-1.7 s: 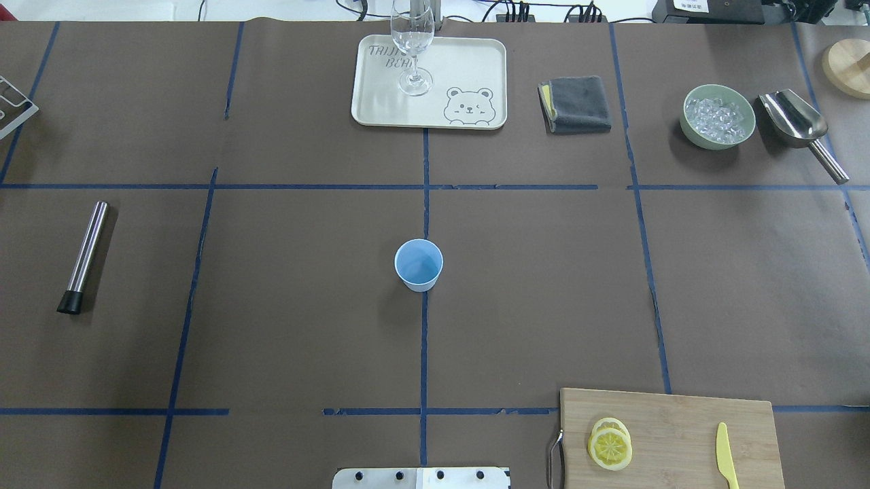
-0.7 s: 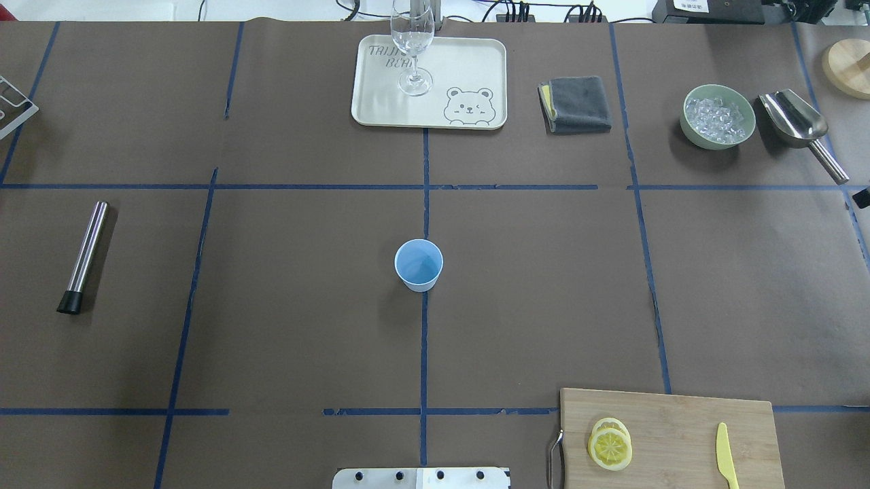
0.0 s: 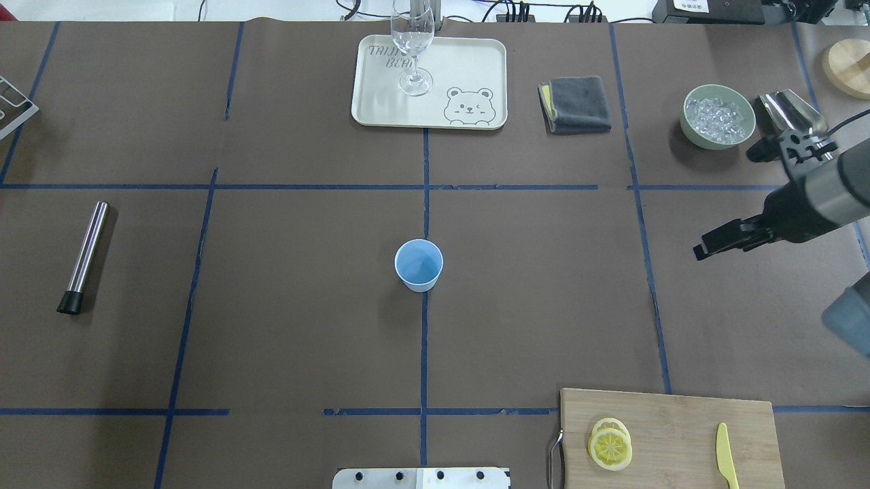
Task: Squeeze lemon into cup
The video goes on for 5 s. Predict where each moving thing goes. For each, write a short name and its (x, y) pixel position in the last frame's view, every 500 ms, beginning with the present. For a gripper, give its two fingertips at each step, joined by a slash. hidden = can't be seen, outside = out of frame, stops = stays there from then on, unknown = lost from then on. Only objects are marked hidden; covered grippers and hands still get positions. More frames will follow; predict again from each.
robot's right gripper: (698, 255)/(740, 247) (599, 346)/(649, 347) (596, 431)/(651, 432) (599, 466)/(656, 468) (590, 442)/(645, 446) (567, 425)/(622, 431) (576, 423)/(631, 429) (576, 422)/(631, 428) (580, 430)/(635, 435) (581, 433)/(632, 438) (586, 432)/(623, 435)

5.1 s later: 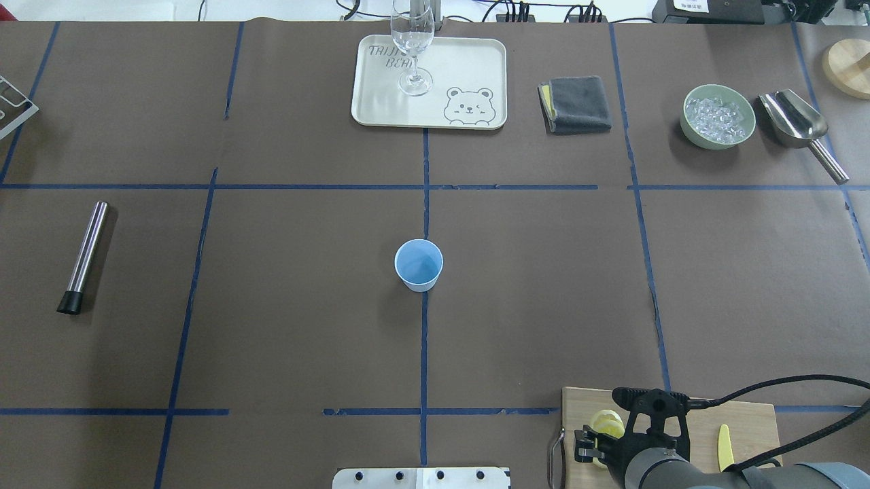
lemon slice: (608, 435) (609, 436) (610, 435) (612, 433) (600, 422) (547, 367) (478, 294) hidden hidden hidden (419, 270)
robot's right gripper: (586, 431)/(622, 435) (590, 430)/(618, 433) (599, 430)/(621, 432) (600, 427)/(618, 429) (589, 415)/(607, 417) (540, 368)/(558, 373) (473, 282)/(488, 288) (425, 249)/(444, 257) (419, 249)/(440, 258) (414, 248)/(440, 259) (408, 245)/(447, 262)

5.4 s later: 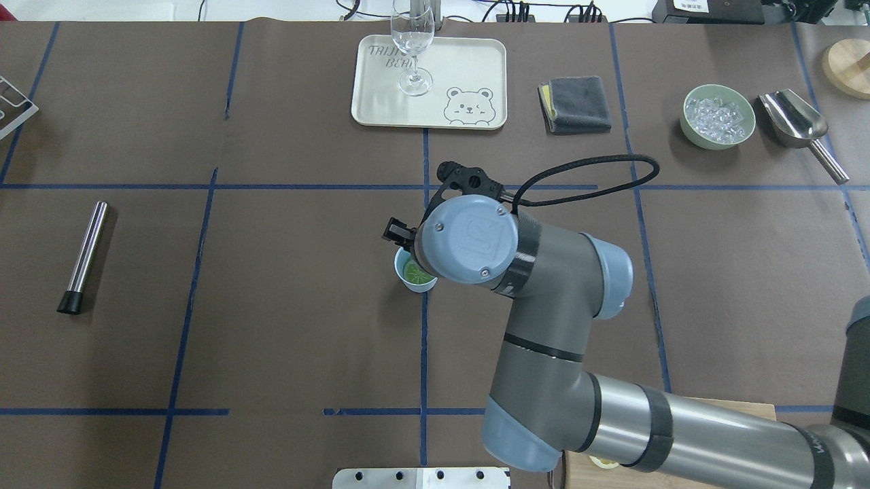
robot's left gripper: outside outside (25, 186)/(71, 188) (83, 208)/(131, 216) (81, 225)/(123, 233) (68, 222)/(112, 227) (72, 220)/(115, 224) (76, 220)/(114, 224) stops
robot's right gripper: (407, 242)/(451, 262) (500, 224)/(554, 242) (603, 225)/(661, 234) (650, 245)/(705, 251) stops

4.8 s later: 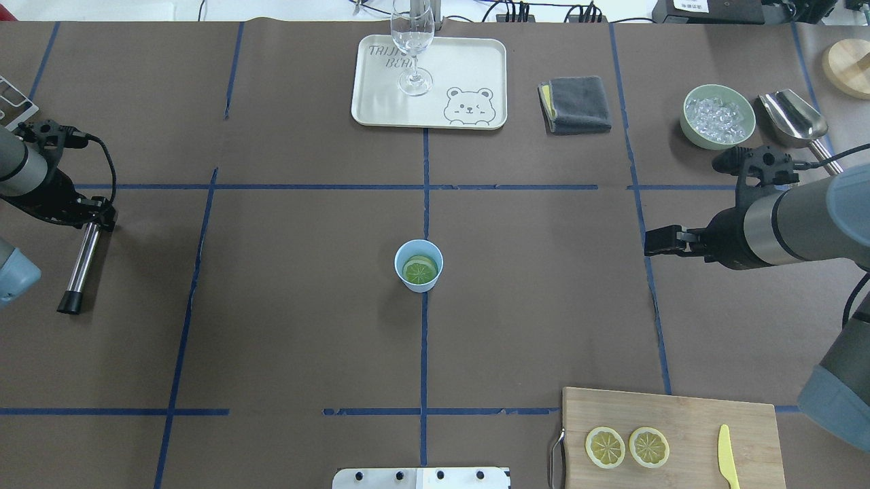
steel muddler with black tip: (84, 258) (88, 253) (119, 235) (226, 235) (323, 211) (385, 183) (407, 191) (419, 204) (420, 216) (421, 229) (422, 236)
robot's left gripper: (80, 223)/(111, 226) (96, 220)/(111, 222) (127, 195)/(141, 197) (239, 193)/(252, 199) (342, 170)/(356, 180) (396, 138)/(412, 148) (405, 151)/(422, 160) (420, 167)/(437, 175) (419, 180)/(435, 188) (420, 196)/(435, 204) (421, 205)/(436, 213)

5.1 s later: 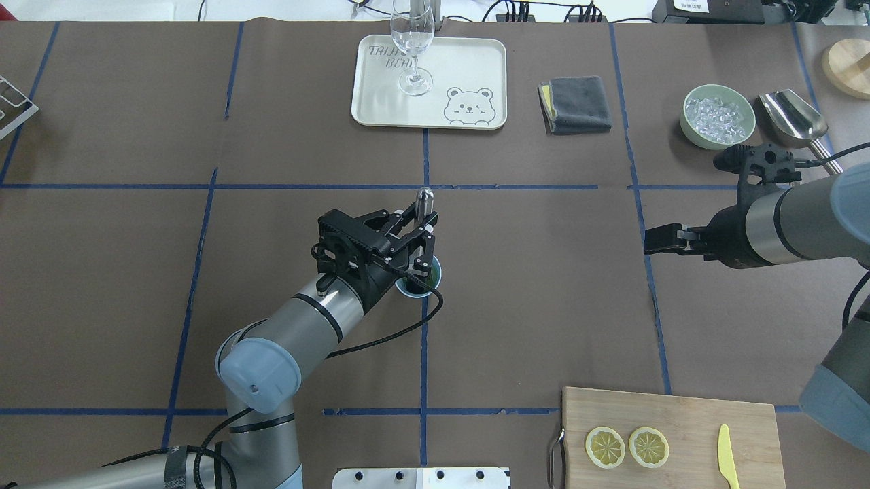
steel muddler with black tip: (423, 238) (426, 224) (428, 205) (401, 136) (342, 134) (251, 174) (168, 212) (125, 237) (109, 248) (100, 256) (99, 258)
robot's left gripper: (422, 206)/(437, 214) (429, 203)/(444, 212) (429, 166)/(446, 175) (399, 84)/(417, 92) (347, 90)/(363, 97) (241, 141)/(257, 145) (154, 178)/(170, 180) (126, 205)/(142, 206) (110, 218)/(126, 220) (106, 224)/(122, 225) (105, 226)/(121, 227)

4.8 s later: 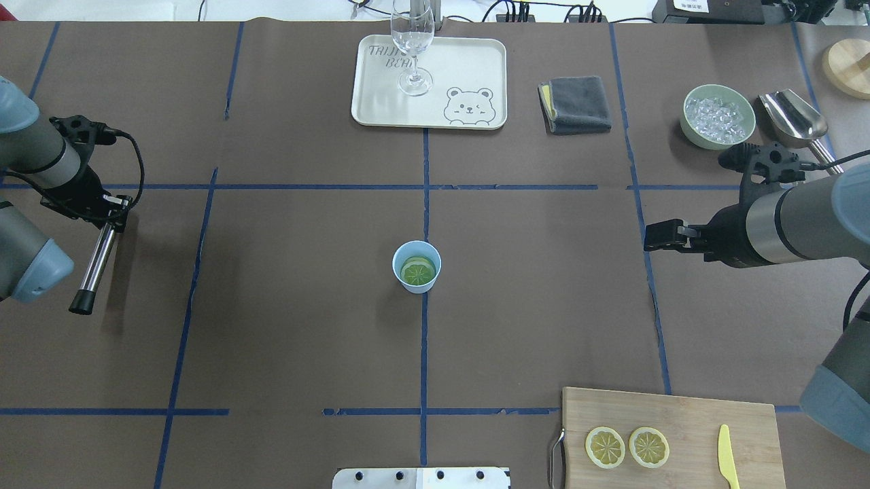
robot's left gripper: (106, 225)/(121, 227) (105, 226)/(121, 228) (102, 226)/(122, 228) (104, 215)/(130, 219) (34, 152)/(76, 159) outside outside outside outside outside outside
robot's right gripper: (647, 245)/(702, 255) (647, 245)/(702, 255) (647, 245)/(702, 255) (649, 243)/(704, 253) (698, 222)/(754, 231) (837, 204)/outside outside outside outside outside outside

